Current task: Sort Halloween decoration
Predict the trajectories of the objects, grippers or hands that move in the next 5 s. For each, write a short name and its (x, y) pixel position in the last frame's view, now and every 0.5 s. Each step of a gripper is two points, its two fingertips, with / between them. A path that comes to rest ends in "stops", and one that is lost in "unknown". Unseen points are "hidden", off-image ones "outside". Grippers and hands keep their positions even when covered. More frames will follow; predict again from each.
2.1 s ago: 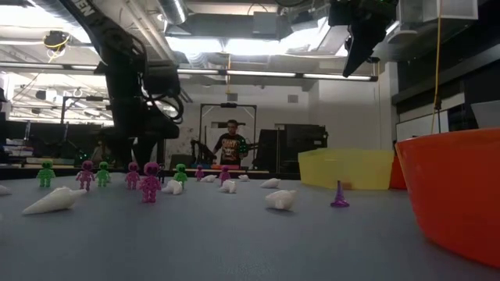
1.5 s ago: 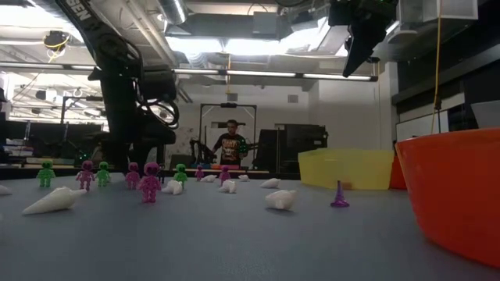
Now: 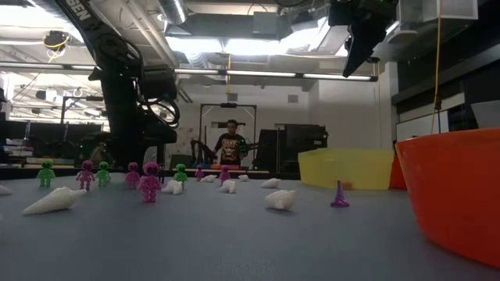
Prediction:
robot's left gripper: (137, 178)/(137, 178) (137, 178)/(137, 178) (138, 178)/(139, 178) (169, 158)/(169, 158) (219, 115)/(220, 115) (254, 42)/(255, 40) outside outside outside outside (497, 8)/outside

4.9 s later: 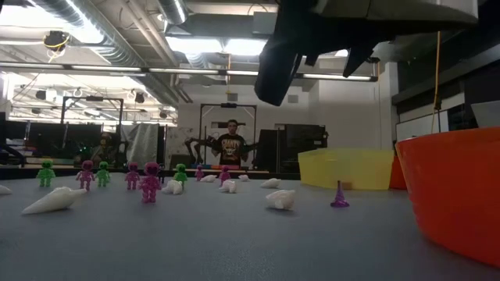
robot's left gripper: (498, 7)/outside (482, 23)/outside (468, 33)/outside (456, 59)/outside (391, 101)/(411, 87) (320, 140)/(322, 134) (303, 154)/(299, 151) (299, 176)/(294, 177) (290, 198)/(283, 200) (288, 205)/(281, 209) (289, 204)/(282, 209)

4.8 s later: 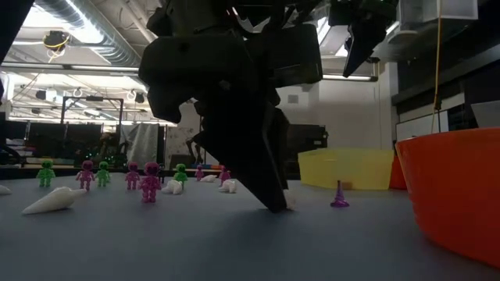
white ghost figurine: (281, 200) (282, 200) (282, 200) (281, 201) (283, 194) (305, 167) (387, 82) hidden hidden hidden hidden
robot's left gripper: (289, 205)/(282, 209) (289, 204)/(282, 209) (288, 205)/(284, 208) (288, 205)/(285, 207) (287, 205)/(285, 206) (314, 177)/(313, 177) (425, 47)/(428, 43) outside outside outside outside
robot's right gripper: (347, 73)/(344, 78) (347, 73)/(344, 78) (347, 73)/(344, 78) (347, 73)/(344, 78) (347, 73)/(344, 78) (360, 71)/(356, 77) (372, 51)/(368, 58) stops

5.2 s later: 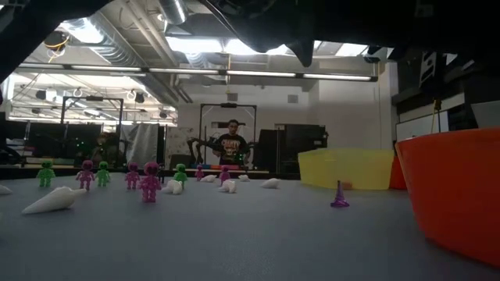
robot's left gripper: outside outside outside outside outside outside (207, 30)/(207, 15) (175, 62)/(173, 49) (169, 74)/(167, 60) stops
robot's right gripper: (373, 49)/(369, 56) (373, 49)/(369, 56) (373, 49)/(369, 56) (374, 49)/(369, 56) (371, 48)/(367, 55) (335, 45)/(332, 54) (297, 74)/(295, 81) (249, 105)/(249, 111) (219, 128)/(218, 129) (216, 159)/(216, 159) (220, 175)/(219, 173)

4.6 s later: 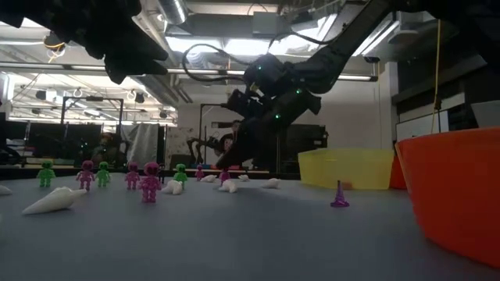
pink skeleton figurine: (225, 176) (225, 173) (225, 169) (225, 166) (245, 124) (283, 119) (321, 130) (329, 133) (330, 143) (333, 182) (334, 183)
robot's right gripper: (216, 165)/(217, 164) (221, 178)/(220, 175) (220, 177)/(220, 176) (222, 167)/(222, 166) (239, 122)/(239, 123) (280, 118)/(279, 118) (326, 138)/(325, 138) (330, 138)/(328, 138) (331, 138)/(328, 138) (333, 138)/(325, 138) (326, 135)/(319, 135)

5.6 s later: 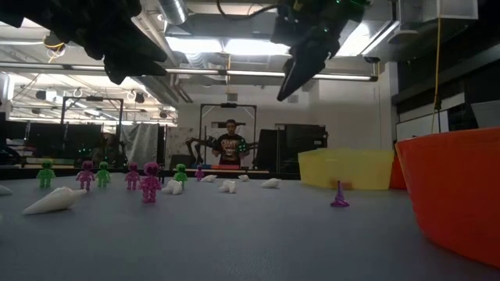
white ghost figurine: (271, 183) (271, 183) (271, 183) (271, 183) (271, 183) (271, 183) (271, 183) (271, 183) (270, 181) (274, 172) (278, 162)
robot's right gripper: (283, 94)/(278, 99) (271, 118)/(261, 119) (271, 168)/(261, 163) (272, 185)/(262, 178) (274, 187)/(264, 180) (275, 187)/(266, 182) (276, 192)/(267, 186) (275, 192)/(271, 189) (274, 191)/(271, 190) (275, 189)/(273, 188) (283, 167)/(281, 166)

